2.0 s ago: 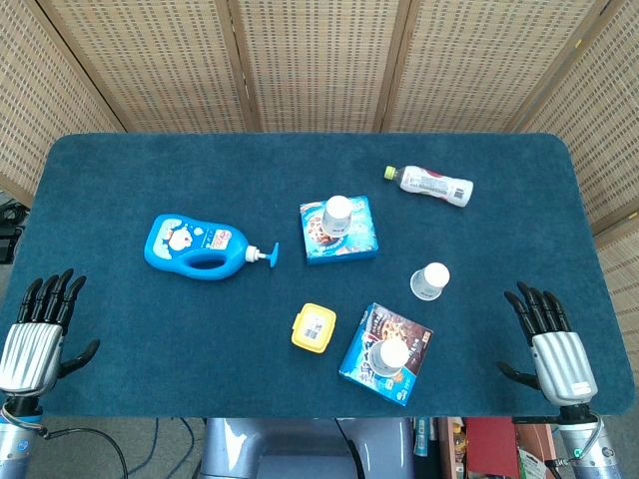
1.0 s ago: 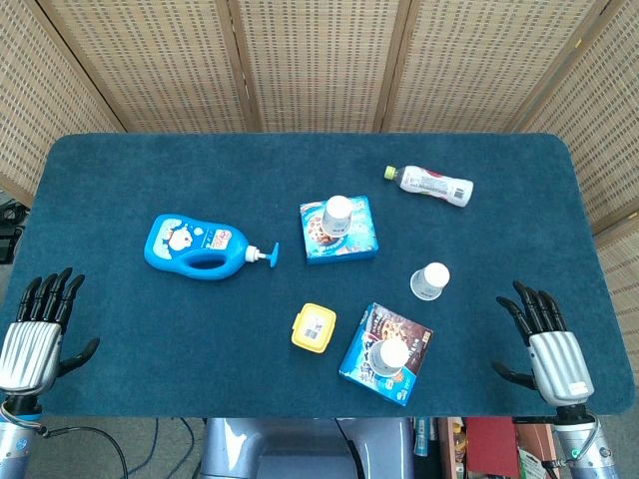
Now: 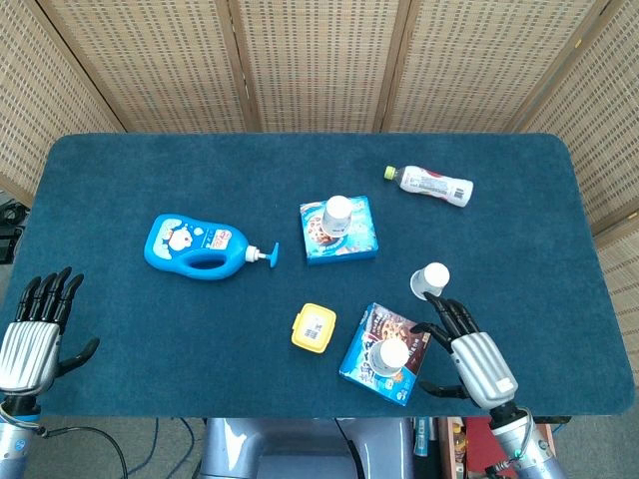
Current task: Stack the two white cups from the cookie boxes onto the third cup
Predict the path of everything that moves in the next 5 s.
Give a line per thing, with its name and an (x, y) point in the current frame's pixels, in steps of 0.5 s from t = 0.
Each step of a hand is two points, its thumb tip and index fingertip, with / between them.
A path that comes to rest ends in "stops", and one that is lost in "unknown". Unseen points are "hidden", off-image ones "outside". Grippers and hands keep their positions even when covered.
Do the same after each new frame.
white paper cup: (388, 357) (388, 357) (388, 357) (388, 357) (389, 357) (389, 358) (390, 358) (391, 355) (391, 354) (396, 333) (418, 297)
right robot hand: (419, 383)/(411, 330) (393, 381)/(383, 331) (386, 377)/(375, 328) (390, 378)/(380, 332) (389, 376)/(382, 341) (388, 375)/(381, 342) (389, 374)/(382, 340) (393, 372)/(387, 337) (393, 371)/(387, 336) (399, 350)/(393, 315) (420, 314)/(416, 279)

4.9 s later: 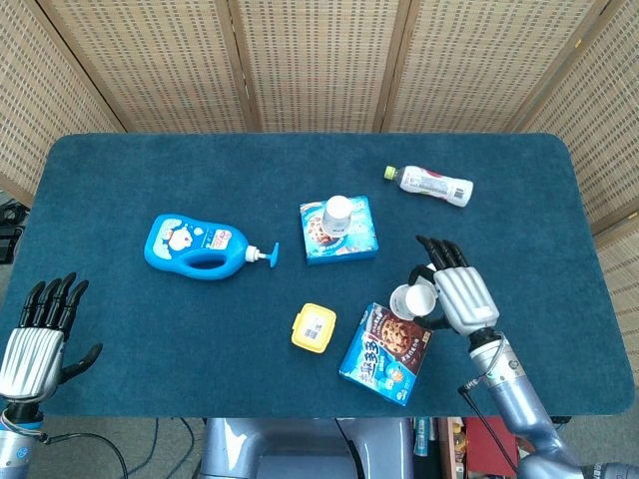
white paper cup: (412, 301) (438, 278) (442, 273) (434, 278) stops
right robot hand: (415, 319)/(410, 283) (438, 294)/(437, 261) (441, 288)/(441, 256) (441, 287)/(440, 241) (421, 275)/(415, 226) (393, 259)/(385, 209) (362, 238)/(355, 189) (347, 233)/(338, 185) (341, 232)/(332, 187) (340, 236)/(334, 203) (344, 233)/(337, 199)

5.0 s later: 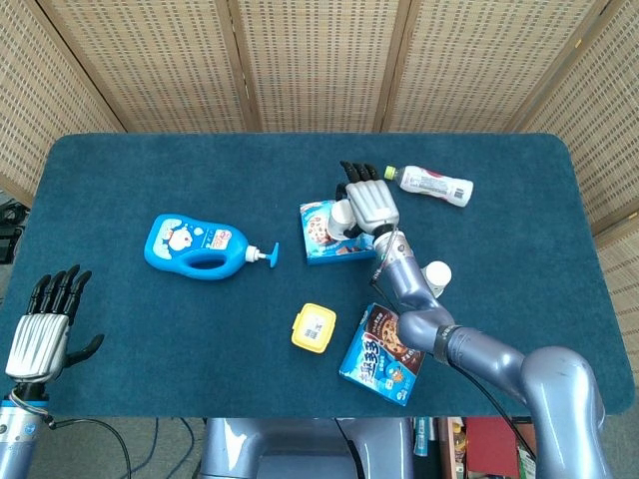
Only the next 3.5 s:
white paper cup: (342, 220) (383, 225) (430, 241) (438, 257) (440, 267) (442, 271) (433, 277) (433, 277)
left robot hand: (103, 335)/(91, 271) (111, 341)/(102, 277) (119, 347)/(112, 283) (120, 348)/(114, 284) (121, 348)/(115, 284) (123, 349)/(118, 286) (122, 348)/(116, 285) (117, 346)/(109, 282)
right robot hand: (344, 233)/(337, 199) (384, 239)/(380, 204) (431, 257)/(430, 220) (438, 272)/(439, 236) (439, 281)/(441, 246) (442, 285)/(444, 250) (448, 292)/(448, 238) (456, 296)/(453, 241)

